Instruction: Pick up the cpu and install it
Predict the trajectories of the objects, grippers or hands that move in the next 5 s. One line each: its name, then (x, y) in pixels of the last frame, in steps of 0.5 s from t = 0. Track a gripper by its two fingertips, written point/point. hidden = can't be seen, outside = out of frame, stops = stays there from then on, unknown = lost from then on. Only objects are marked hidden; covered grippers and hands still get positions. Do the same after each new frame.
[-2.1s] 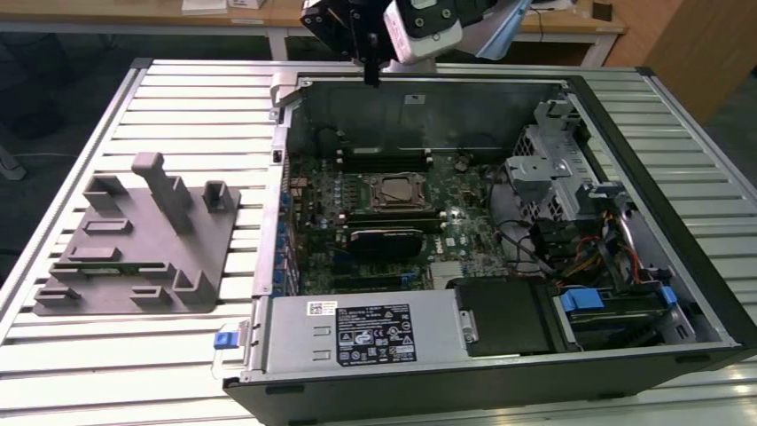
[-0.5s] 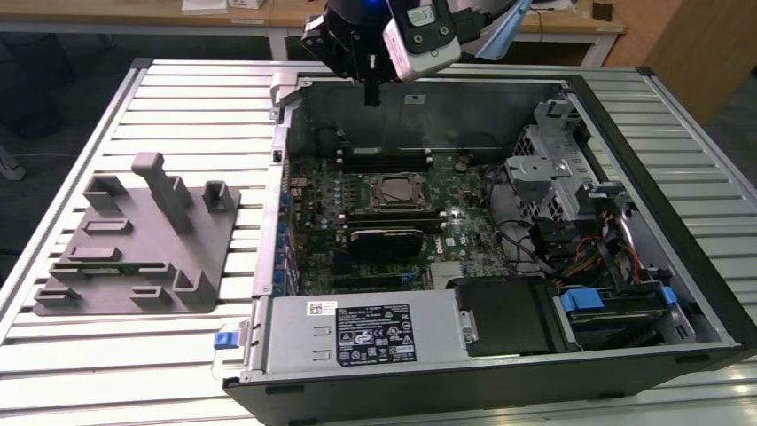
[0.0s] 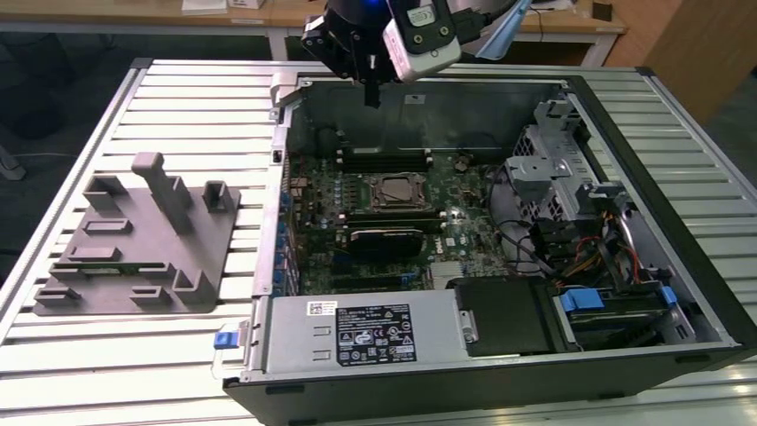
gripper: (371, 100)/(371, 100) (371, 101)/(371, 101) (371, 103)/(370, 103) (371, 105)/(370, 105) (371, 106)/(370, 106) (371, 107)/(370, 107) (371, 109)/(370, 109) (371, 110)/(370, 110) stops

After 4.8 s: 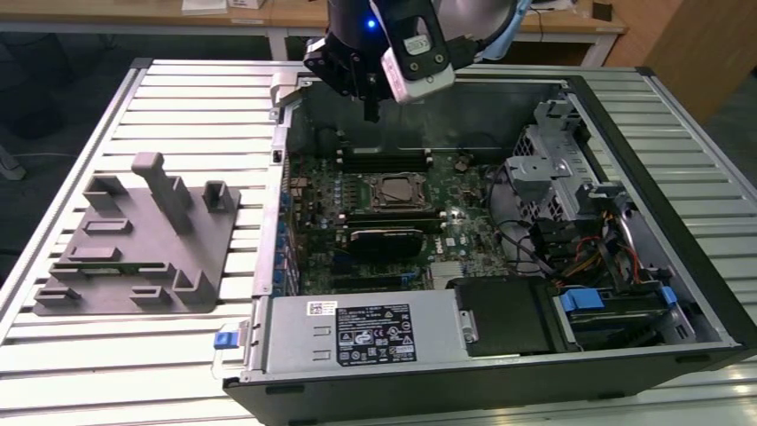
gripper: (370, 115)/(370, 115) (370, 116)/(370, 116) (370, 119)/(370, 119) (370, 120)/(370, 120) (370, 122)/(370, 122) (370, 123)/(370, 123) (370, 125)/(370, 125) (370, 126)/(369, 126) (370, 128)/(369, 128) (370, 132)/(369, 132) (370, 137)/(369, 137)

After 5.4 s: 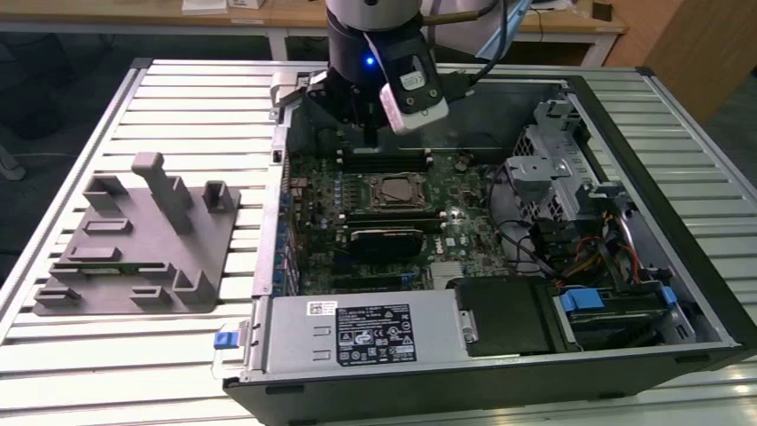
gripper: (370, 141)/(369, 141) (370, 147)/(370, 147) (370, 154)/(370, 154) (371, 159)/(370, 159) (372, 165)/(372, 164) (376, 169)/(376, 169) (377, 175)/(376, 175) (377, 177)/(376, 177) (378, 180)/(378, 180) (382, 184)/(382, 184) (388, 188)/(388, 188)

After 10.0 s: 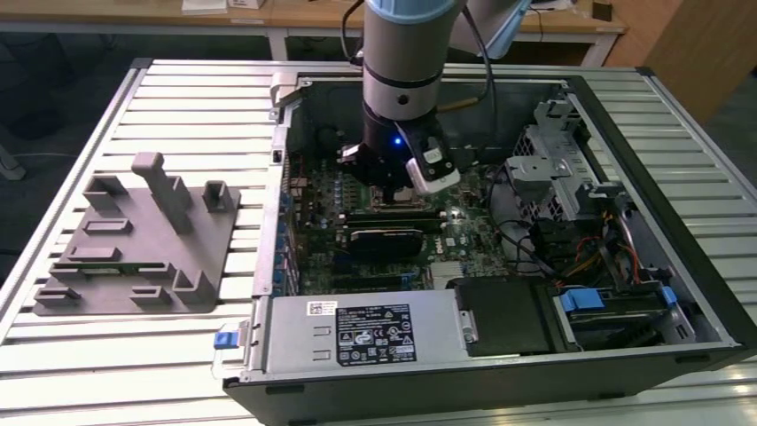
gripper: (387, 199)/(387, 199) (383, 200)/(382, 200) (380, 201)/(379, 201) (379, 202)/(378, 202) (378, 203)/(377, 203) stops

